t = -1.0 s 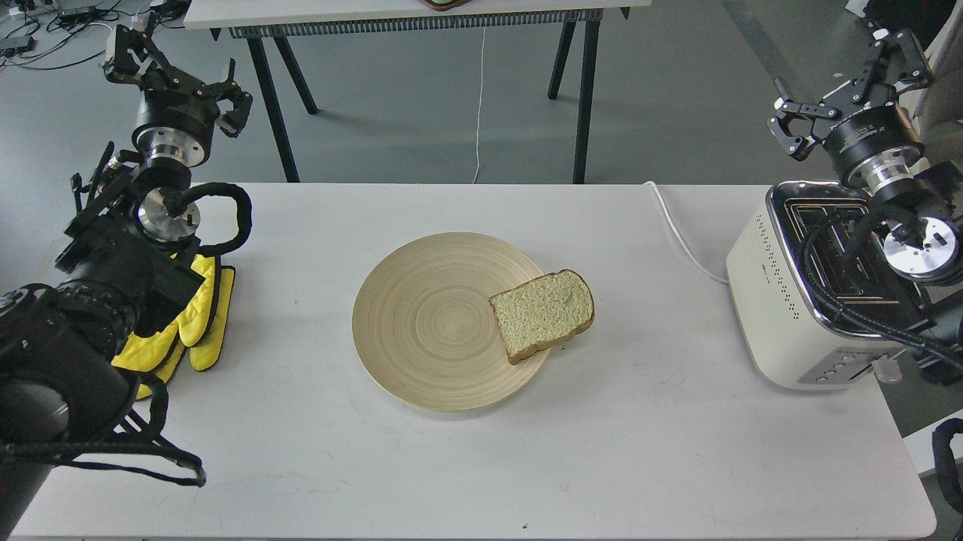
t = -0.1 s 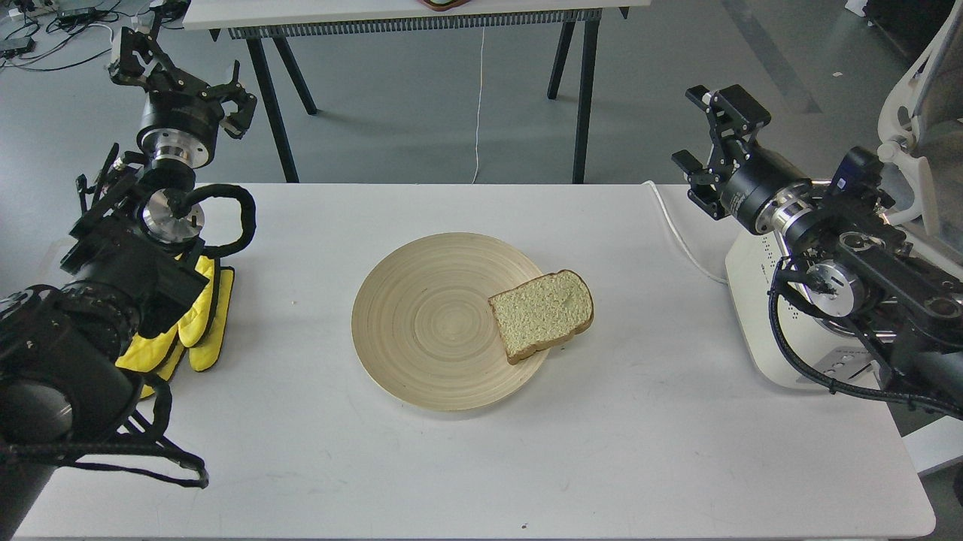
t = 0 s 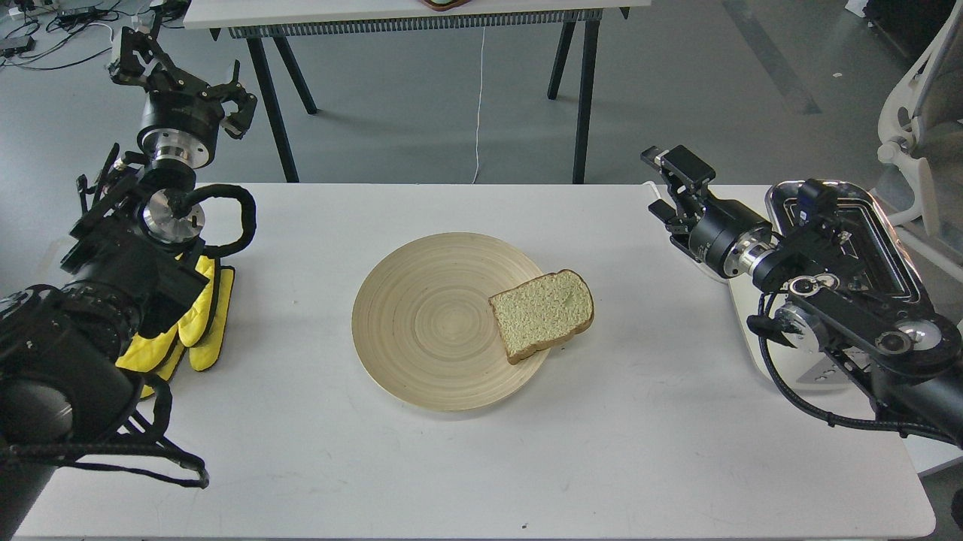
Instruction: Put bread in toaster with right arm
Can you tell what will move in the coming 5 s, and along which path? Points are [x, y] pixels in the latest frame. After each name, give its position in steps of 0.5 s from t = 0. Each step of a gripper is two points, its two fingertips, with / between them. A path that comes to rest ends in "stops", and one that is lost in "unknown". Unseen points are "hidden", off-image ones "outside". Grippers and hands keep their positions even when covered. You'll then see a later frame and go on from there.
slice of bread: [542, 314] [539, 316] [528, 311] [526, 316] [524, 317] [547, 293] [731, 199] [912, 204] [863, 219] [874, 223] [880, 230]
robot's right gripper: [642, 159]/[648, 203] [564, 272]/[586, 296] [554, 285]/[576, 308] [560, 287]/[583, 310] [554, 299]/[561, 306] [574, 277]/[575, 279] [766, 167]/[768, 168] [961, 168]/outside [905, 188]/[909, 189] [927, 191]/[930, 191] [917, 202]/[933, 204]

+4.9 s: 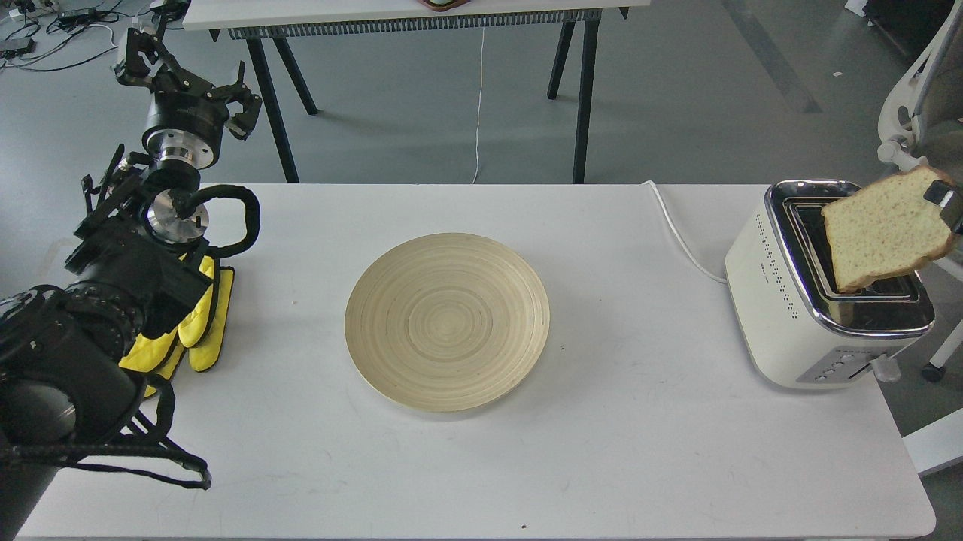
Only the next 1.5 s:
slice of bread: [888, 228] [839, 238] [825, 242] [825, 242]
robot's right gripper: [929, 197]/[935, 198] [865, 186]/[919, 201] [855, 0]/[848, 65] outside/[793, 50]

